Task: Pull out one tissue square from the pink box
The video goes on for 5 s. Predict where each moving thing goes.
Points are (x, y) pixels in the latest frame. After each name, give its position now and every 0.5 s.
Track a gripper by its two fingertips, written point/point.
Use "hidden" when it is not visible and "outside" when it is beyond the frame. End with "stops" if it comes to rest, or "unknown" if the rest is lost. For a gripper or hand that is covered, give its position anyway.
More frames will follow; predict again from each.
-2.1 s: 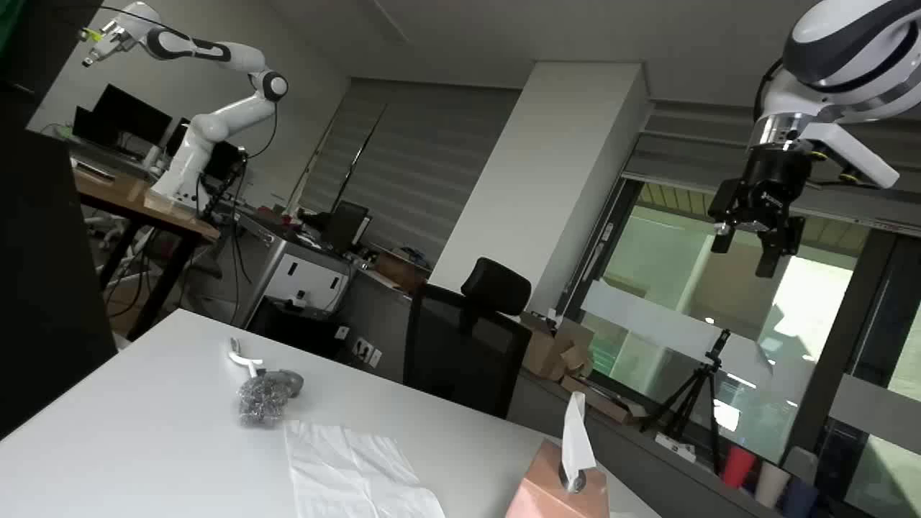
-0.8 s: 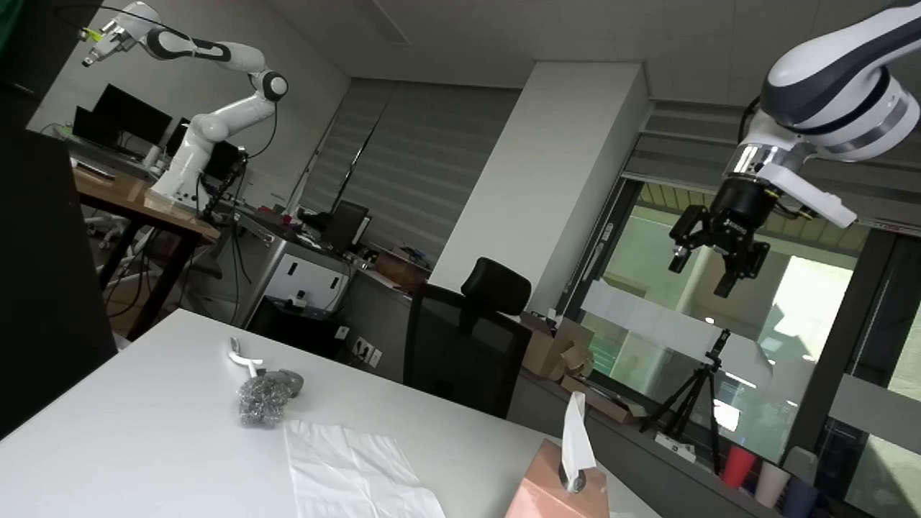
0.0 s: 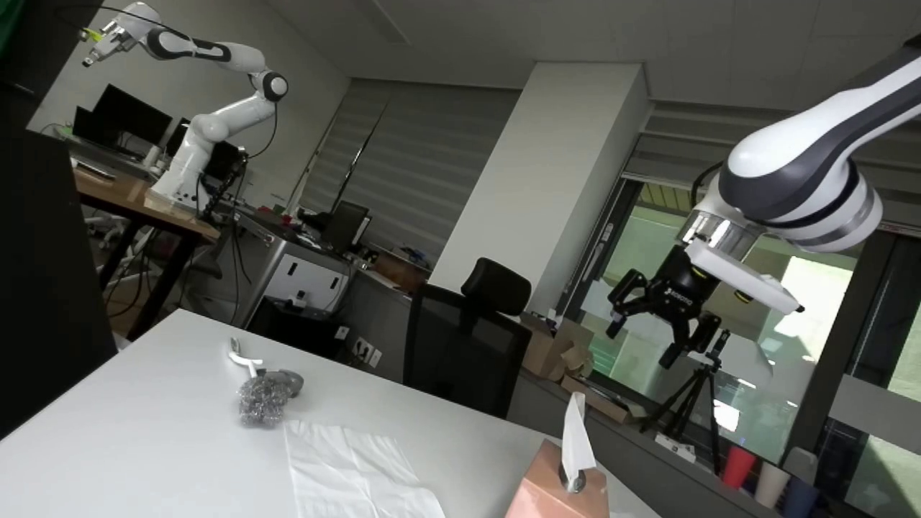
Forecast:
gripper: (661, 363)/(612, 337) (644, 410)/(593, 388) (644, 420)/(592, 400) (644, 420)/(592, 400) (644, 412)/(594, 394) (623, 394)/(576, 378) (600, 397)/(554, 380) (579, 415)/(538, 399) (556, 430)/(539, 423) (544, 431)/(543, 430) (549, 421)/(549, 421)

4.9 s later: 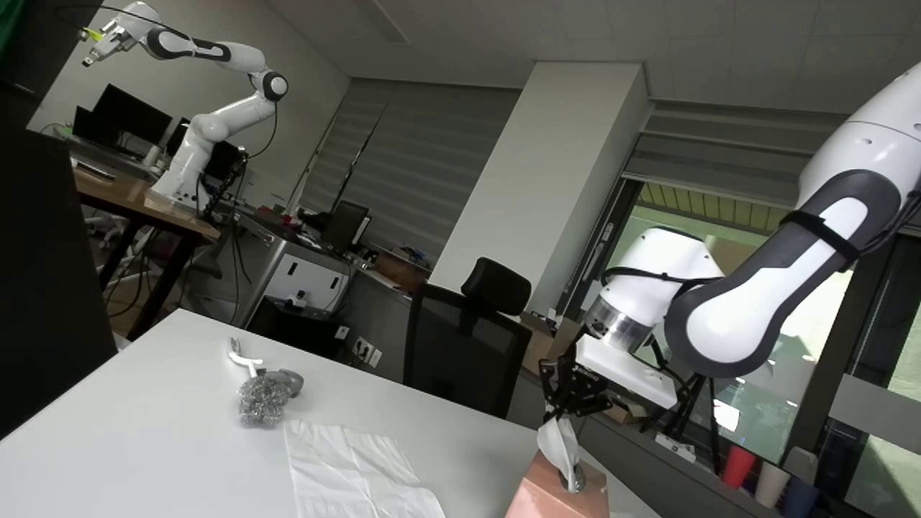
white tissue: (558, 448) (565, 441) (582, 435) (600, 428) (619, 426) (642, 444) (664, 463) (684, 478) (700, 486) (710, 498) (705, 508)
gripper: (548, 422)/(547, 422) (558, 415)/(557, 414) (584, 397)/(583, 397) (617, 381)/(617, 380) (647, 372)/(647, 372) (674, 373)/(673, 373) (685, 408)/(684, 408) (689, 448)/(688, 448) (710, 456)/(709, 456) (720, 471)/(720, 471) (719, 491)/(719, 491)

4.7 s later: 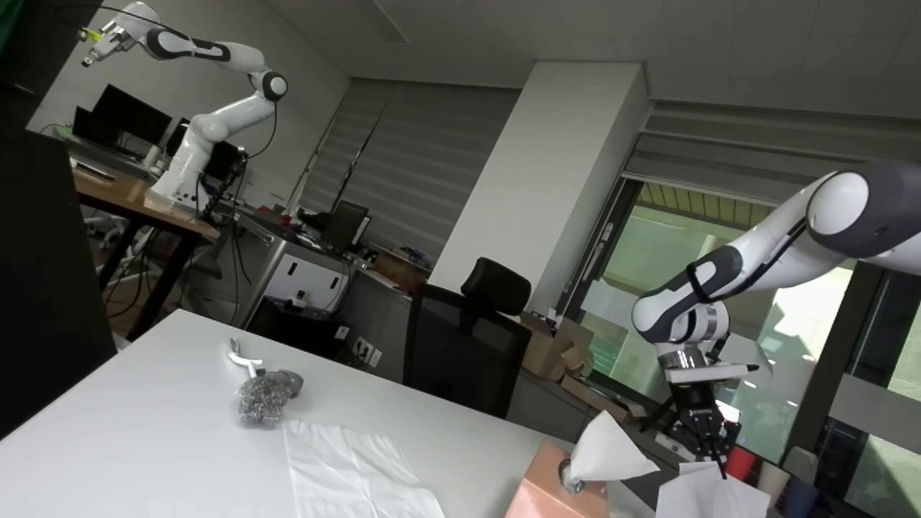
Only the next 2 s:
white tissue: (712, 502) (702, 512) (679, 513) (655, 513) (635, 514)
gripper: (722, 477)/(721, 477) (713, 497)/(713, 497) (686, 499)/(666, 501) (662, 478)/(623, 476) (642, 449)/(602, 441)

